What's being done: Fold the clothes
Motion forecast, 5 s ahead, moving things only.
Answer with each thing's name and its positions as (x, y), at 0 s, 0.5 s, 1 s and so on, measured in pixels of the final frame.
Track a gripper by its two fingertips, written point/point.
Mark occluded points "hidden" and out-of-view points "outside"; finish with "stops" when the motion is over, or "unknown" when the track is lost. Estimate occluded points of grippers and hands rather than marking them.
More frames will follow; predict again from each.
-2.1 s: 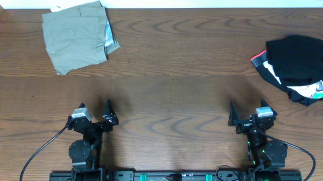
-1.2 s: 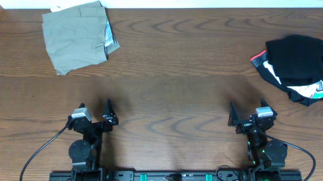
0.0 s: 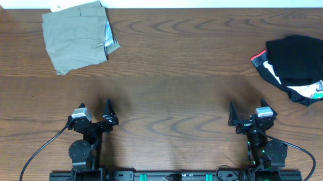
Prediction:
black t-shirt: (297, 60) (297, 60) (297, 60) (297, 60) (297, 60) (297, 60) (297, 60) (297, 60) (296, 60) (294, 58) (280, 53)
robot's right gripper: (232, 102)/(260, 99) (232, 102)/(260, 99) (215, 114)/(232, 100) (221, 110)/(243, 96) (261, 62)/(292, 67) (285, 59)/(315, 65) (275, 72)/(302, 72) (276, 74)/(297, 72) (286, 72)/(287, 72) (287, 56)/(287, 56) (268, 40)/(268, 40)

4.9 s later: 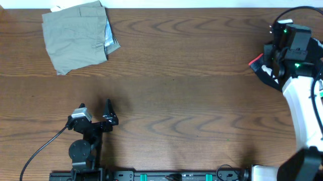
black t-shirt: (289, 54) (257, 52) (206, 55) (179, 66) (158, 86) (160, 98) (161, 103) stops
robot's left gripper: (85, 104)/(109, 100) (85, 104)/(109, 100) (85, 104)/(109, 100) (85, 104)/(109, 100) (85, 104)/(109, 100) (85, 104)/(109, 100) (85, 104)/(109, 100) (88, 104)/(111, 100) (122, 108)/(136, 111) (124, 115)/(138, 115) (110, 123)/(129, 116)
robot's right gripper: (276, 45)/(276, 45) (249, 33)/(249, 33) (222, 29)/(222, 29) (179, 38)/(179, 38) (184, 40)/(187, 39) (205, 47)/(220, 45) (189, 83)/(213, 78) (176, 96)/(198, 93) (176, 103)/(196, 104) (174, 100)/(195, 101) (172, 94)/(192, 95)

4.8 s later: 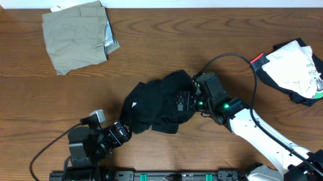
black t-shirt: (161, 103) (161, 103) (161, 103) (161, 103) (161, 103) (161, 103) (160, 105) (156, 107) stops
robot's left gripper: (115, 126)/(132, 119) (118, 127)/(138, 122) (123, 123)/(143, 120) (132, 125)/(142, 123) (138, 126)/(139, 126) (140, 122)/(140, 122) (136, 115)/(136, 115) (123, 110)/(123, 110) (114, 109)/(114, 109) stops
robot's right gripper: (174, 98)/(195, 100) (176, 89)/(196, 91) (184, 86)/(201, 90) (187, 90)/(204, 95) (187, 91)/(204, 95) (176, 98)/(191, 100) (173, 102)/(189, 104) (158, 121)/(174, 118) (159, 123)/(173, 116) (152, 128)/(167, 115) (149, 125)/(163, 114)

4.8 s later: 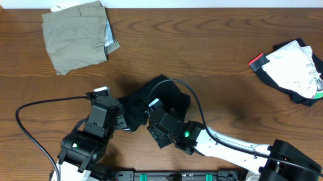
black t-shirt: (154, 108) (154, 108) (154, 108) (154, 108) (153, 107) (158, 110) (170, 118) (174, 117) (178, 117) stops
robot's left gripper: (114, 109)/(114, 109) (115, 110)/(116, 110) (119, 111)/(120, 111) (121, 111)/(121, 111) (121, 111)/(122, 111) (114, 109)/(120, 109) (113, 112)/(131, 111) (116, 131)/(141, 122) (129, 144)/(151, 131) (126, 153)/(147, 141) (128, 147)/(148, 138)
robot's right gripper: (151, 126)/(165, 115) (147, 125)/(160, 114) (147, 123)/(155, 116) (155, 114)/(155, 114) (167, 94)/(167, 94) (221, 82)/(221, 82) (247, 86)/(247, 86) (261, 85)/(261, 85) (267, 84)/(267, 84) (264, 83)/(264, 83) (262, 84)/(262, 84)

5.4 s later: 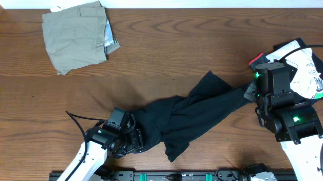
robot's left gripper: (130, 149)/(145, 143) (140, 148)/(141, 148) (154, 145)/(154, 145) (145, 112)/(146, 112) (126, 102)/(126, 102) (121, 101)/(122, 101) (120, 104)/(121, 104) stops
robot's right gripper: (262, 83)/(262, 83) (262, 83)/(262, 83) (261, 80)/(261, 80) (262, 80)/(262, 80) (269, 106)/(269, 106) (265, 92)/(281, 104) (220, 74)/(236, 78) (198, 81)/(212, 80) (197, 86)/(211, 82) stops

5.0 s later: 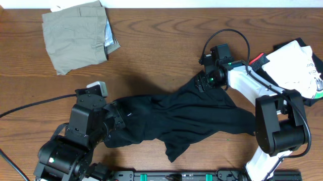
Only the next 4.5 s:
black t-shirt: (181, 117) (181, 117) (181, 117) (181, 116) (182, 115) (184, 113) (185, 110) (170, 116) (162, 116) (169, 105)
robot's left gripper: (120, 106)/(120, 105) (120, 106)/(120, 105) (120, 106)/(120, 105) (120, 106)/(120, 105) (120, 105)/(120, 105) (121, 101)/(121, 101) (122, 96)/(123, 96) (106, 103)/(107, 103) (102, 98)/(103, 99) (103, 73)/(104, 73)
robot's right gripper: (196, 85)/(210, 81) (196, 85)/(210, 81) (197, 84)/(208, 81) (202, 83)/(206, 82) (209, 80)/(209, 80) (222, 72)/(222, 72) (248, 71)/(248, 71) (268, 80)/(268, 80) (292, 80)/(292, 80) (297, 76)/(297, 76)

